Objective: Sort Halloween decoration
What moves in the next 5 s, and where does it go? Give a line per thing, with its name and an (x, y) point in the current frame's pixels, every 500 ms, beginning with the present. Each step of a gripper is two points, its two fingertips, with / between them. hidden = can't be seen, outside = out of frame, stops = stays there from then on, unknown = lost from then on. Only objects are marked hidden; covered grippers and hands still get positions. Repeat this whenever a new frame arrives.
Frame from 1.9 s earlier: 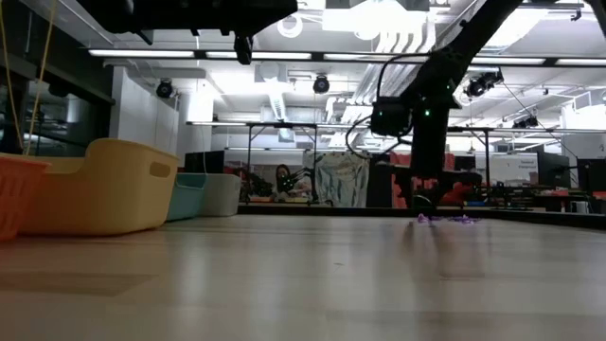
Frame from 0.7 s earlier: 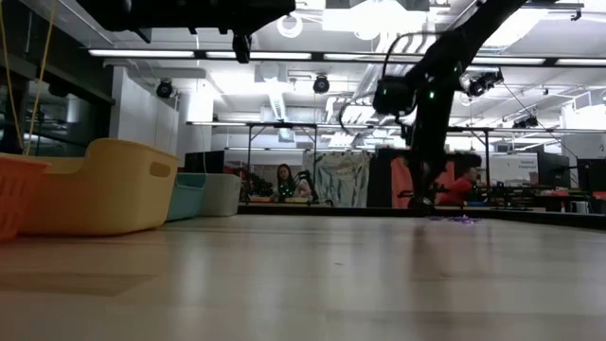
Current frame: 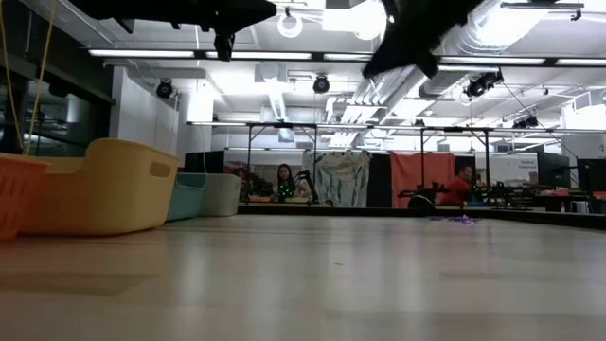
robot's left gripper: (275, 11)/(275, 11) (275, 11)/(275, 11) (275, 10)/(275, 10) (276, 10)/(276, 10) (276, 10)/(276, 10) (276, 10)/(276, 10) (276, 9)/(276, 9) outside outside stops
robot's right gripper: (365, 77)/(365, 77) outside outside outside outside outside outside outside (288, 92)/(288, 92) (178, 91)/(178, 91) (136, 101)/(143, 112)

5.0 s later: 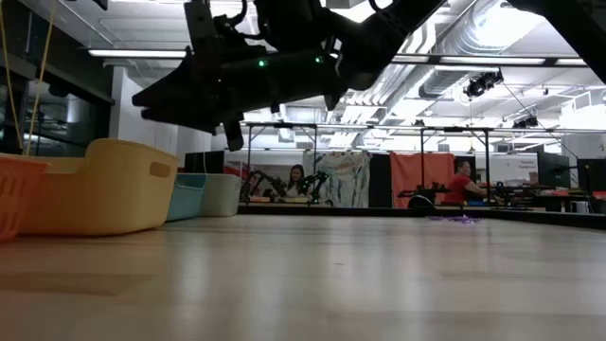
robot's left gripper: outside outside outside (274, 11)/(274, 11) (283, 2)/(283, 2) (282, 3)/(282, 3) (273, 11)/(273, 11) stops
robot's right gripper: (136, 101)/(143, 112) (210, 109)/(215, 126) (359, 102)/(358, 119) (345, 12)/(345, 21) (344, 5)/(344, 5) (344, 1)/(344, 1) (470, 94)/(470, 94) outside outside outside outside

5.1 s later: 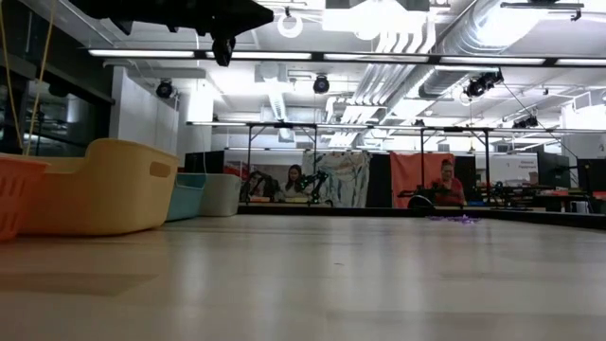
translucent purple plastic ring: hidden hidden hidden (173, 219) (186, 223) (201, 224) (207, 225) (208, 225) (211, 208) (314, 185) (355, 90)
robot's left gripper: (272, 17)/(272, 17) outside outside outside outside outside outside outside outside outside (237, 2)/(237, 2)
robot's right gripper: outside outside (561, 129)/(561, 129) (339, 34)/(339, 34) (337, 40)/(337, 40) (252, 127)/(256, 132) (210, 197)/(215, 197) (198, 226)/(207, 226) (201, 224)/(204, 224) (298, 171)/(298, 171) (366, 91)/(366, 92)

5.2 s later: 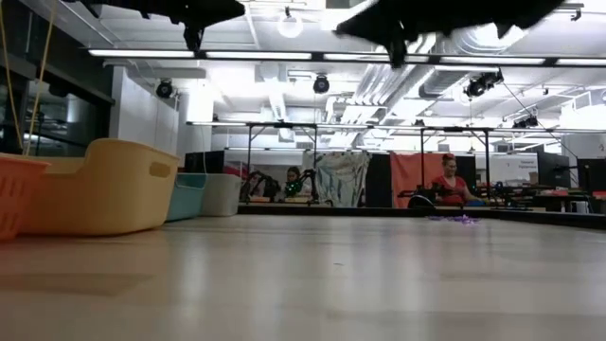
translucent purple plastic ring: (337, 33) (326, 15) (317, 45) (269, 99) hidden hidden hidden hidden hidden hidden hidden
robot's right gripper: (337, 31)/(337, 31) (329, 11)/(329, 11) (327, 27)/(327, 27) (204, 120)/(204, 121) (108, 107)/(111, 109) (135, 113)/(144, 120) (326, 136)/(318, 144) (474, 196)/(491, 199) (455, 193)/(478, 199) (458, 215)/(479, 220) (462, 216)/(474, 218)

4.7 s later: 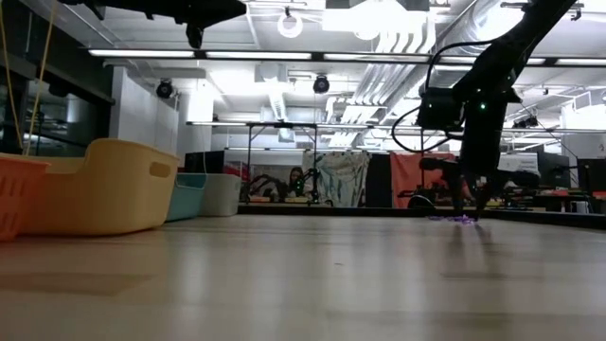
purple spider ring: (466, 219) (466, 219) (471, 220) (434, 174) (398, 128) (362, 82) (337, 74) (312, 65) (262, 74) (174, 109) hidden
robot's left gripper: (245, 10)/(245, 10) (245, 9)/(245, 9) (245, 9)/(245, 9) (245, 9)/(245, 9) (245, 9)/(245, 9) (246, 9)/(246, 9) outside outside outside outside outside
robot's right gripper: (459, 215)/(475, 219) (463, 216)/(474, 218) (468, 219)/(480, 221) (470, 221)/(476, 222) (465, 210)/(465, 210) (363, 85)/(363, 85) outside (351, 3)/(351, 3) (242, 71)/(242, 71) (157, 97)/(158, 98) (164, 90)/(172, 107)

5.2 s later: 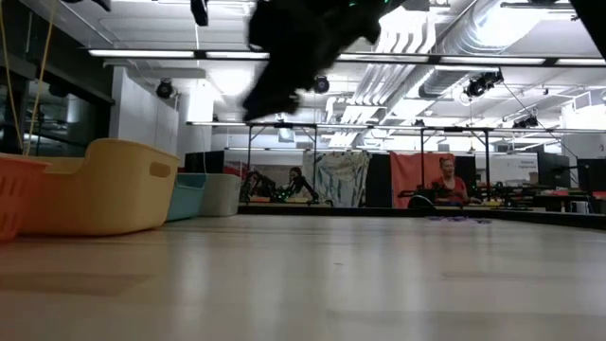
robot's left gripper: outside outside outside outside outside outside outside (258, 4)/(258, 4) (267, 4)/(267, 4) (267, 12)/(267, 12) (266, 16)/(266, 16)
robot's right gripper: (239, 107)/(240, 119) (510, 140)/(508, 164) outside outside outside (584, 185)/(584, 185) (349, 89)/(349, 89) (302, 23)/(302, 23) (301, 18)/(301, 18) (301, 15)/(301, 15) outside

